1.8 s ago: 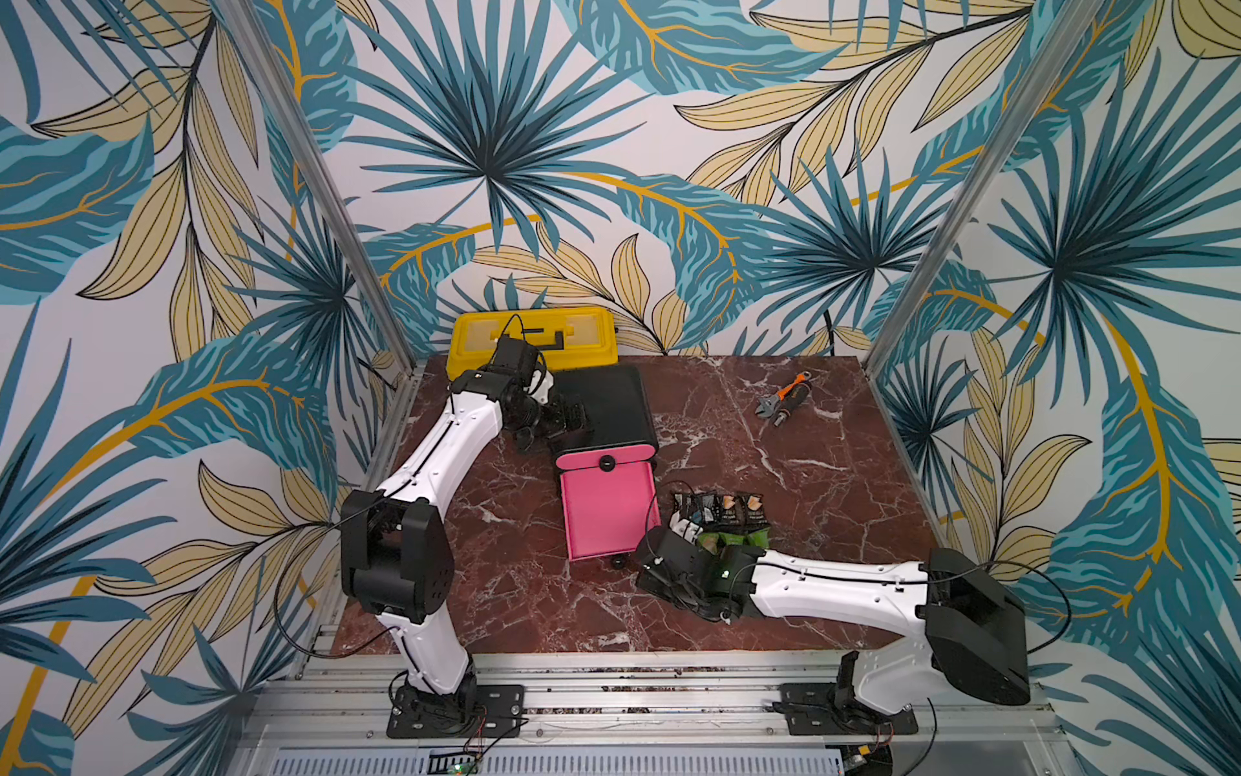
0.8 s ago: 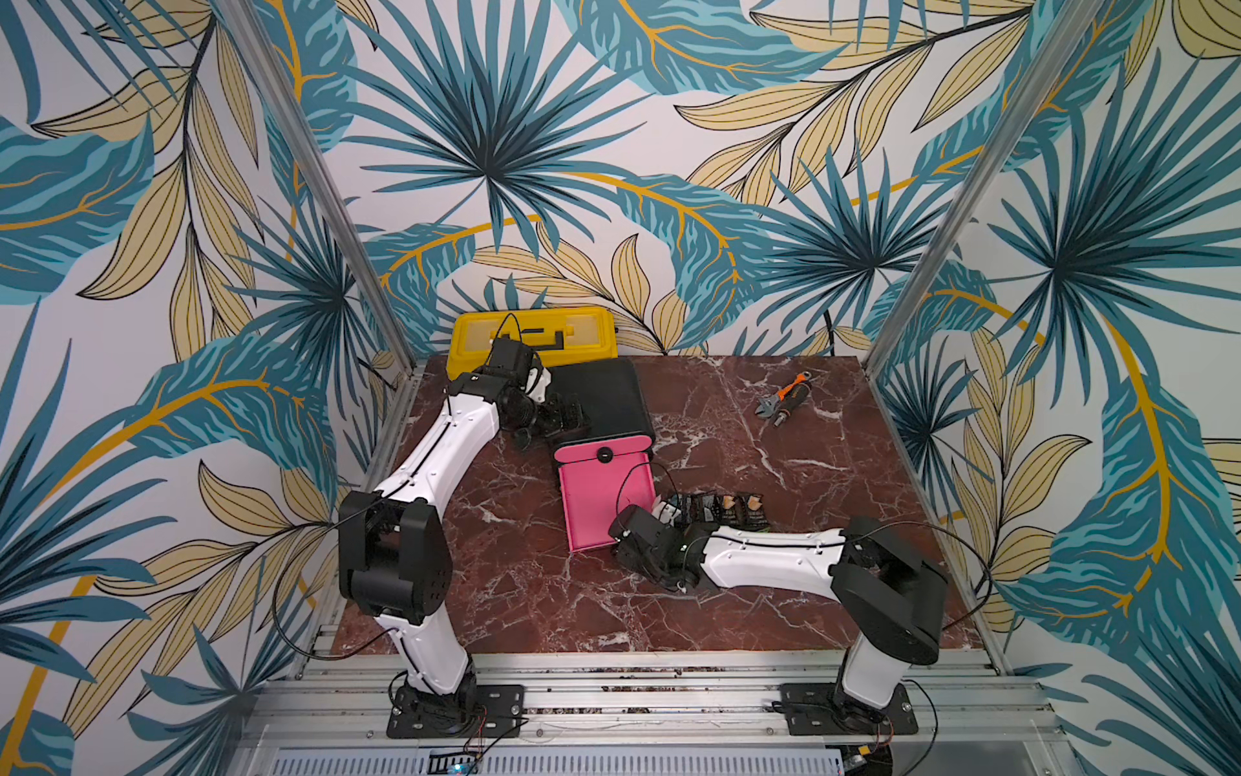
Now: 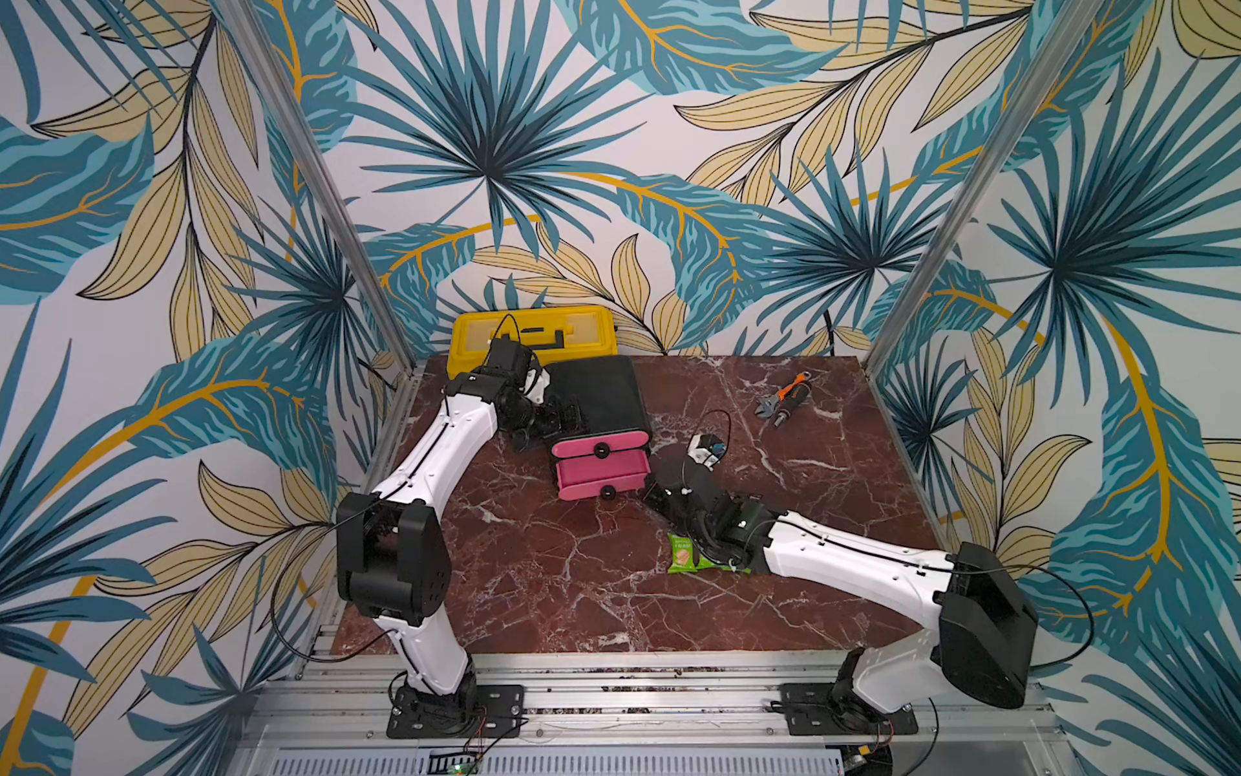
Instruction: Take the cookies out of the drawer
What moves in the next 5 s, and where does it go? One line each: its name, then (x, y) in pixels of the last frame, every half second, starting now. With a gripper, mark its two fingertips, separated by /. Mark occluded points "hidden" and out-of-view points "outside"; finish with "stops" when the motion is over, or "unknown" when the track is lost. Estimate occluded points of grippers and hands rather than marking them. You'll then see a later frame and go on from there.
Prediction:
pink drawer with black knob: hidden hidden (599, 477) (599, 477) (598, 476) (597, 478) (596, 484) (594, 499) (596, 507) stops
white cookie packet: hidden hidden hidden hidden hidden hidden (570, 487) (569, 506) (571, 519) stops
white cookie packet: hidden hidden hidden hidden hidden hidden (619, 475) (617, 493) (619, 504) stops
white cookie packet: hidden hidden hidden hidden hidden hidden (587, 479) (585, 496) (585, 506) stops
robot's left gripper: (548, 442)/(589, 427) (547, 447)/(588, 430) (542, 449)/(585, 431) (547, 447)/(588, 426) (547, 447)/(587, 428) (544, 450)/(586, 433) (544, 453)/(586, 436) (544, 468)/(585, 451) (541, 470)/(583, 453) (538, 471)/(581, 455) (541, 443)/(584, 426)
robot's right gripper: (646, 478)/(649, 480) (623, 481)/(625, 483) (607, 458)/(611, 464) (610, 472)/(619, 487) (598, 476)/(607, 490) (593, 475)/(599, 485) (593, 492)/(599, 502) (589, 536)/(598, 546) (593, 546)/(603, 555) (595, 527)/(620, 540) (645, 410)/(670, 427)

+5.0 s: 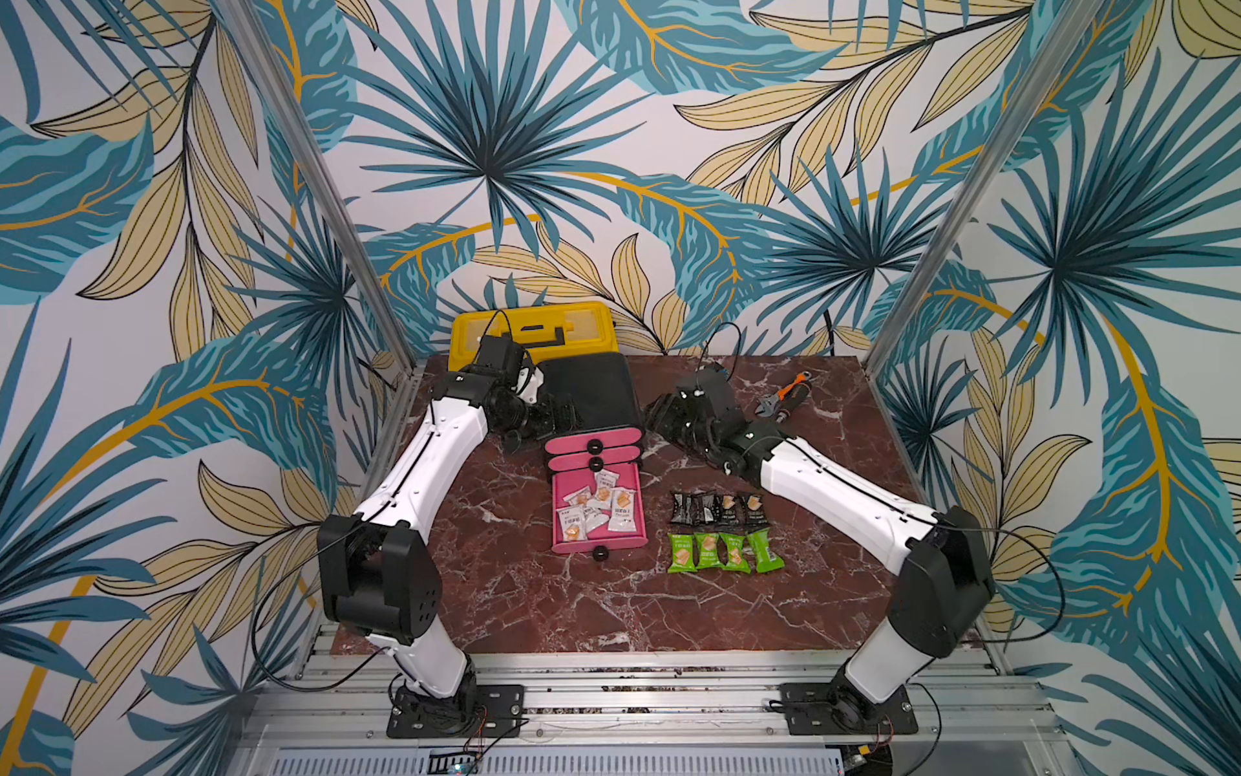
robot's right gripper: (645, 410)/(670, 427) (617, 400)/(639, 414) (621, 404)/(640, 417) (622, 425)/(644, 437) (604, 508)/(632, 515) (565, 529)/(590, 533) (564, 540)/(586, 543) (569, 542)/(578, 543) (578, 534)/(590, 535) (566, 540)/(590, 541) (567, 541)/(575, 542)

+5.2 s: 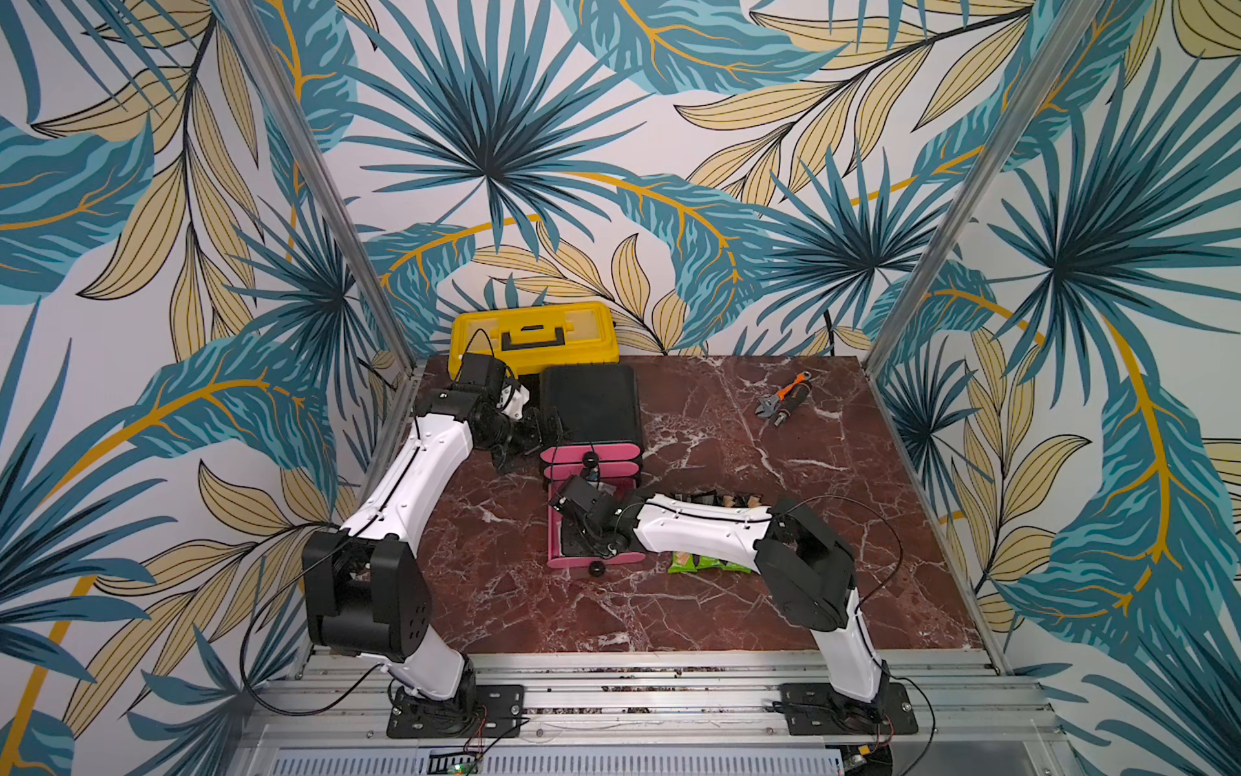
robot's right gripper: (571, 541)/(577, 541) (619, 539)/(623, 539) (685, 584)/(688, 584) (689, 596)/(696, 597) (672, 572)/(697, 574) (596, 522)/(622, 523) (601, 528)/(626, 531) (608, 534)/(621, 535) (616, 531)/(619, 531) (601, 525)/(632, 527) (600, 529)/(630, 532)

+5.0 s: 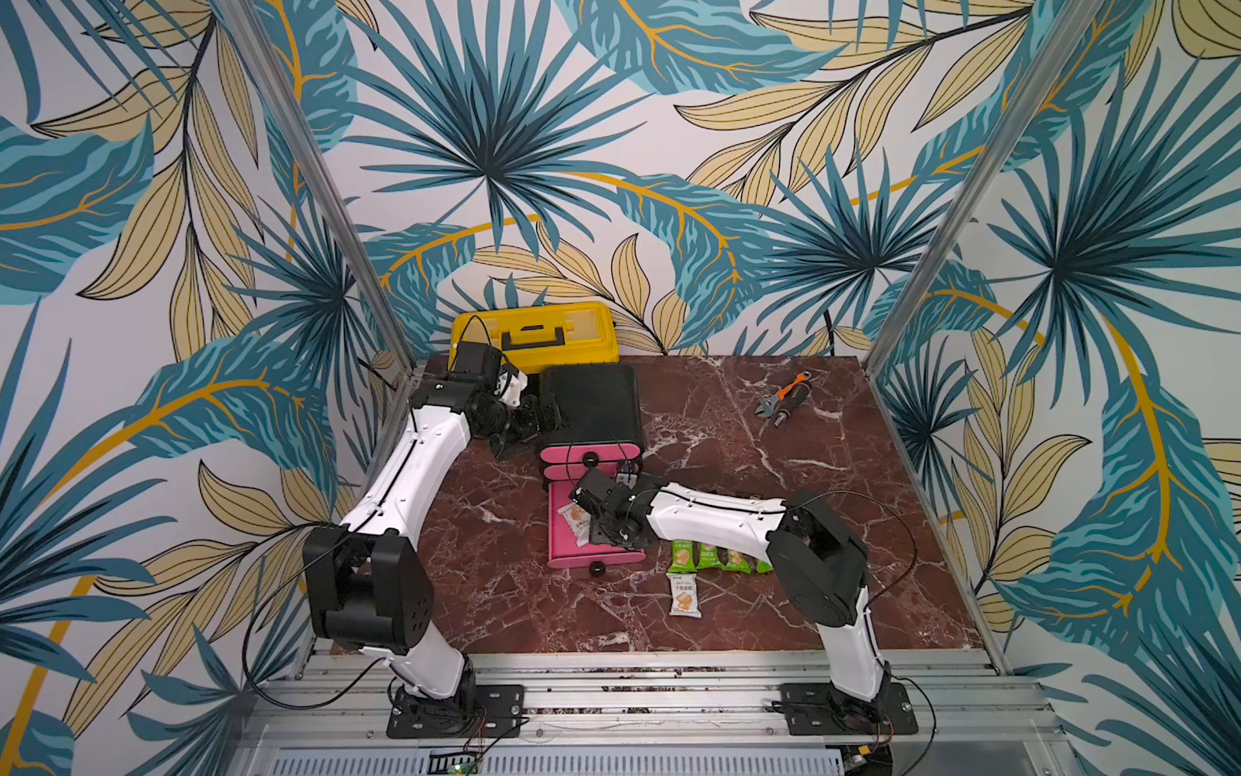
robot's left gripper: (531, 446)/(571, 425) (530, 451)/(570, 429) (529, 448)/(569, 425) (527, 440)/(569, 418) (556, 516)/(603, 498) (548, 533)/(596, 510) (562, 512)/(612, 493) (557, 506)/(608, 491) (553, 503)/(604, 489) (548, 500)/(600, 485) (537, 493)/(587, 476)
robot's right gripper: (600, 529)/(630, 532) (604, 531)/(623, 532) (610, 526)/(629, 528) (649, 543)/(669, 543) (725, 596)/(743, 595) (721, 601)/(740, 601) (712, 597)/(744, 604) (714, 600)/(740, 606) (714, 602)/(735, 604) (705, 597)/(725, 598) (698, 590)/(729, 590)

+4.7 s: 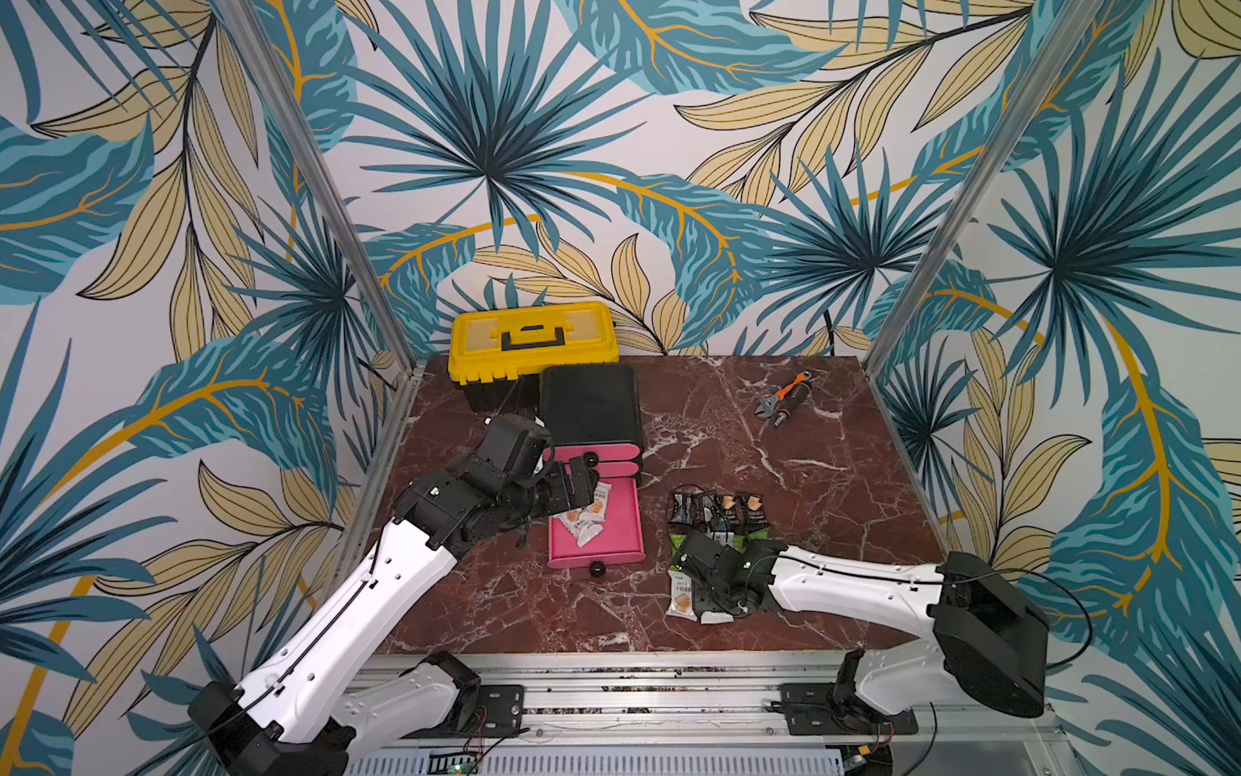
robot's left gripper: (542, 497)/(593, 481) (527, 474)/(576, 453) (526, 472)/(567, 446) (533, 469)/(571, 444) (540, 475)/(577, 452) (540, 477)/(579, 456) (540, 475)/(579, 454) (538, 475)/(576, 453) (536, 476)/(574, 453) (536, 475)/(574, 450) (527, 468)/(566, 443)
robot's right gripper: (698, 594)/(726, 594) (688, 563)/(721, 565) (605, 520)/(633, 523) (588, 514)/(613, 524) (587, 512)/(609, 526) (590, 514)/(601, 522) (610, 528)/(612, 529) (601, 518)/(617, 524) (584, 528)/(612, 528) (576, 536)/(606, 529) (572, 524)/(602, 517)

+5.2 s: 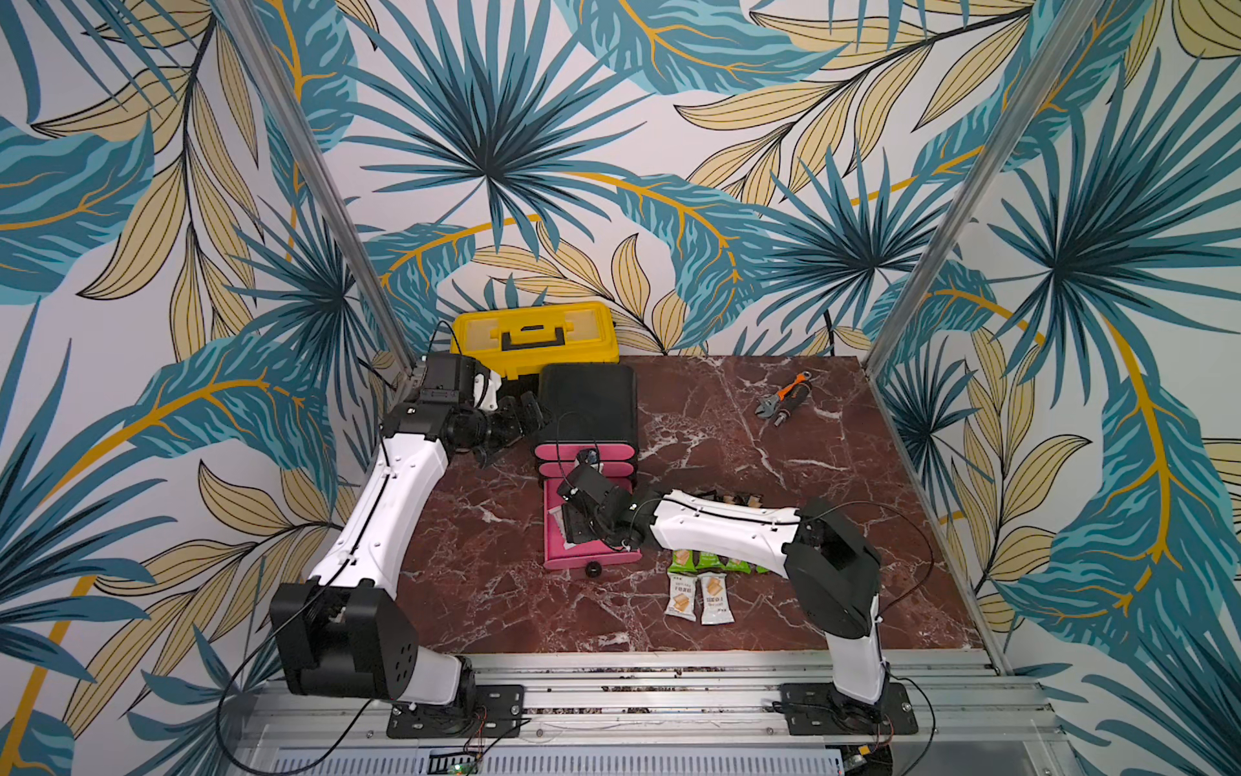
white cookie packet: (566, 528) (566, 528) hidden hidden hidden (741, 603) stops
robot's left gripper: (515, 445)/(554, 419) (528, 441)/(563, 414) (528, 448)/(563, 421) (527, 444)/(563, 417) (530, 446)/(567, 420) (536, 461)/(575, 436) (537, 462)/(577, 437) (538, 449)/(577, 424) (522, 421)/(561, 396) (532, 428)/(568, 402) (532, 437)/(570, 414)
robot's right gripper: (566, 520)/(596, 514) (557, 531)/(587, 524) (558, 536)/(582, 529) (569, 536)/(584, 531) (637, 552)/(653, 547) (728, 597)/(744, 595) (737, 603)/(754, 601) (725, 597)/(757, 595) (630, 526)/(663, 522) (589, 515)/(618, 513) (588, 513)/(613, 513)

